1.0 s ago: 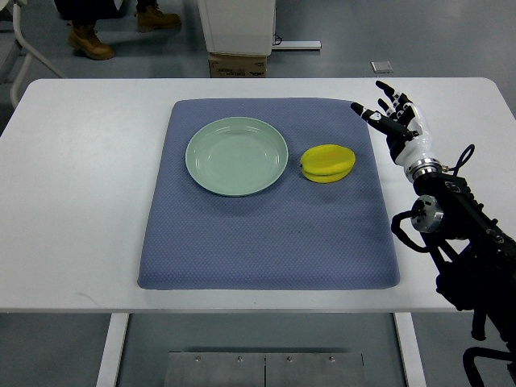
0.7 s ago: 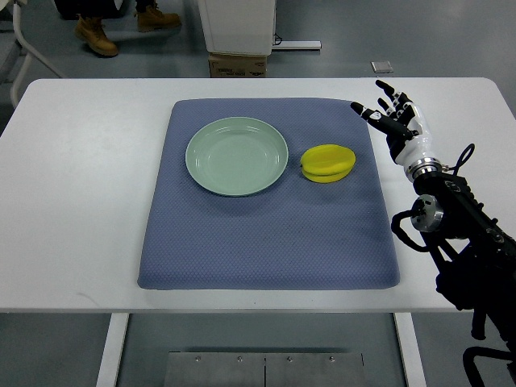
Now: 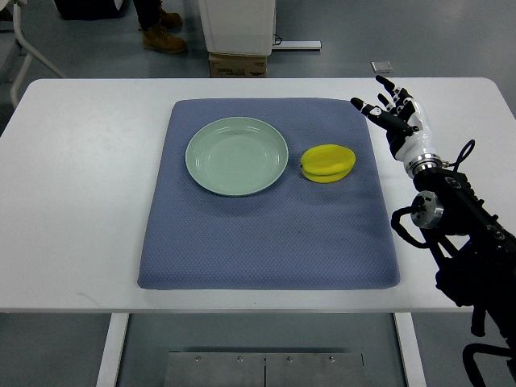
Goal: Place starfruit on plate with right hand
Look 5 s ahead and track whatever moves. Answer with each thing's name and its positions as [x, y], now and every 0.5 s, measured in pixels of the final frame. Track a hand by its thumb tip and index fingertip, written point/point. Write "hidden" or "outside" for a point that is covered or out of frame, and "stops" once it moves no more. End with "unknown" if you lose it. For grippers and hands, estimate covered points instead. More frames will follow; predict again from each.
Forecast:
yellow starfruit: [327, 163] [327, 163] [327, 163] [327, 163] [327, 163] [327, 163] [327, 163] [327, 163] [327, 163] [327, 164] [325, 147]
black and white robot hand: [352, 100]/[377, 77] [352, 100]/[376, 78] [349, 98]/[373, 75] [342, 98]/[365, 72] [329, 112]/[348, 79] [316, 129]/[326, 85] [302, 159]/[300, 112] [303, 174]/[297, 129] [309, 182]/[302, 140] [311, 179]/[305, 145] [308, 158]/[304, 127]

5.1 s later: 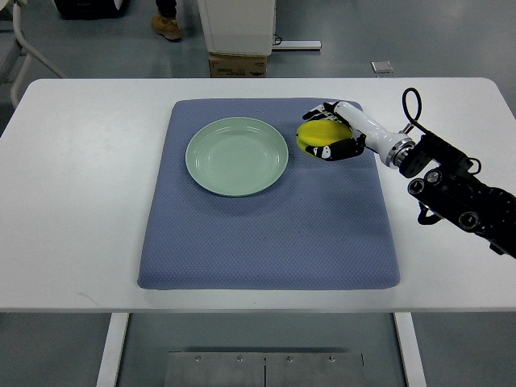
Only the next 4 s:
yellow starfruit: [324, 139] [288, 130] [255, 129] [252, 151] [248, 171] [241, 175] stops
black and white robot hand: [306, 149]/[303, 118] [270, 141]/[266, 109] [238, 140]/[233, 108] [236, 162]/[227, 129] [234, 179]/[222, 145] [234, 157]/[226, 111] [275, 99]/[287, 60] [321, 94]/[340, 68] [354, 90]/[379, 73]

